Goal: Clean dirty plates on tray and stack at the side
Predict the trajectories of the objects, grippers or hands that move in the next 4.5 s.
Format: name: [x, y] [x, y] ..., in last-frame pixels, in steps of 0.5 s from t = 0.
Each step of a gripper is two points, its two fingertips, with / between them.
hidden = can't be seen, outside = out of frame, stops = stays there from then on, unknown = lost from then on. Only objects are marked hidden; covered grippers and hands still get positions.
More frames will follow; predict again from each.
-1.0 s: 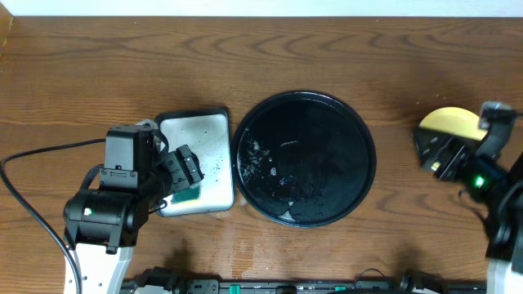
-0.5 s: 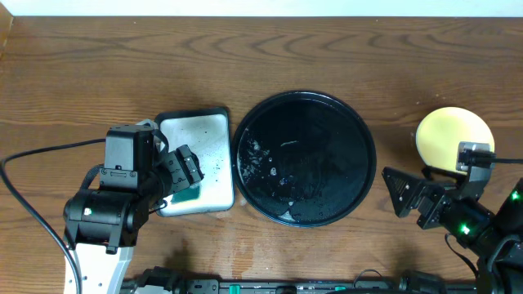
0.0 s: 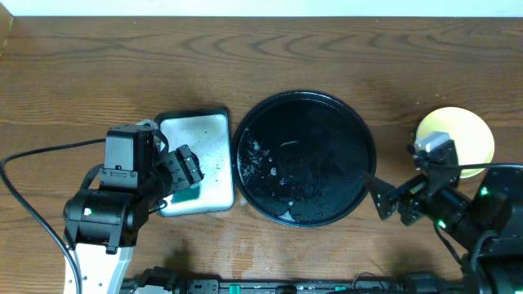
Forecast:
robot's left gripper: [160, 175]/[196, 159] [160, 175]/[196, 159] [160, 175]/[196, 159] [160, 175]/[196, 159] [148, 166]/[186, 151] [140, 157]/[180, 154] [145, 166]/[184, 164] [150, 168]/[187, 166] stops
robot's right gripper: [364, 173]/[406, 149] [361, 189]/[405, 166] [352, 183]/[394, 163] stops

